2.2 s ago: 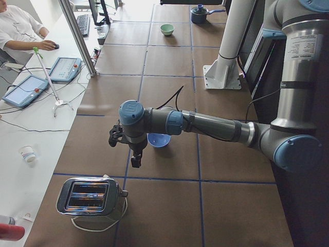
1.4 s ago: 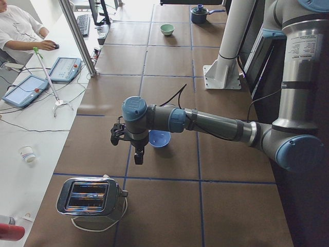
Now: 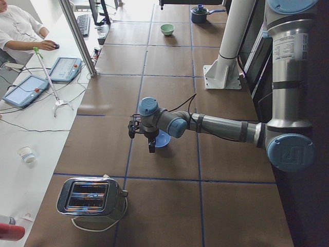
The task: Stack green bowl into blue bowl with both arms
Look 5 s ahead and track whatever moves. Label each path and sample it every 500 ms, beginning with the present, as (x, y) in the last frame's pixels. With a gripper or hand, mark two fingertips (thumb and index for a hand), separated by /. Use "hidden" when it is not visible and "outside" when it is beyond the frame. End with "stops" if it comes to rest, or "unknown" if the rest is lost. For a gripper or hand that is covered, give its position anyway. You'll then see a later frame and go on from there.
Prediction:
blue bowl: (159, 139) (159, 139) (159, 139) (159, 127) (161, 103) (162, 78) (163, 75) (164, 74) stops
robot's left gripper: (154, 151)/(154, 137) (159, 153)/(159, 140) (160, 154)/(160, 144) (158, 142)/(157, 141) (155, 105)/(155, 104) (166, 79)/(166, 78) (168, 78)/(168, 77) (169, 79)/(168, 78) (169, 78)/(168, 76) (166, 76)/(163, 66) (159, 79)/(156, 68)
robot's right gripper: (164, 12)/(162, 8) (164, 13)/(163, 9) (164, 13)/(163, 9) (164, 14)/(163, 10) (164, 14)/(162, 10) (164, 14)/(162, 10) (164, 14)/(162, 10) (164, 14)/(162, 10) (164, 14)/(162, 10) (165, 17)/(163, 13) (166, 25)/(165, 22)

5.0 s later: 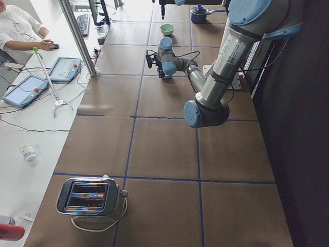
green bowl: (167, 30) (167, 30) (166, 29) (162, 34) (157, 44) hidden hidden hidden hidden hidden hidden
robot's left gripper: (159, 79)/(155, 68) (158, 79)/(155, 69) (158, 79)/(155, 68) (158, 77)/(155, 66) (159, 80)/(155, 68) (158, 82)/(153, 69) (158, 81)/(153, 69) (158, 81)/(153, 69) (158, 80)/(153, 68) (158, 81)/(153, 69) (155, 96)/(153, 83)
robot's right gripper: (166, 26)/(165, 23) (168, 30)/(167, 27) (168, 30)/(167, 29) (164, 29)/(164, 29) (162, 46)/(162, 46) (167, 62)/(167, 62) (167, 65)/(167, 65) (167, 66)/(167, 66) (165, 67)/(166, 66) (164, 55)/(167, 53) (160, 38)/(162, 35)

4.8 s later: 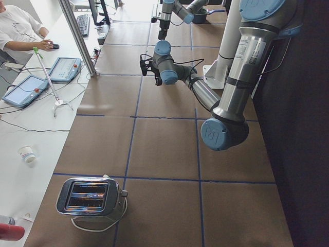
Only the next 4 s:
hand on the left: (51, 42)/(54, 45) (51, 42)/(54, 45) (38, 32)/(41, 33) (24, 21)/(26, 19) (10, 9)/(11, 5) (6, 7)/(7, 3) (5, 8)/(6, 3) (5, 9)/(5, 4) (6, 11)/(6, 7)
robot's left gripper: (157, 85)/(154, 73) (151, 111)/(152, 99) (141, 140)/(148, 127) (145, 157)/(152, 141) (149, 168)/(155, 151) (151, 170)/(155, 152) (152, 170)/(155, 152) (151, 172)/(155, 154) (148, 170)/(153, 152)
robot's right gripper: (161, 46)/(165, 44) (160, 30)/(160, 26) (160, 17)/(159, 13) (164, 6)/(162, 2) (164, 4)/(162, 0) (164, 5)/(162, 1) (167, 7)/(165, 2) stops

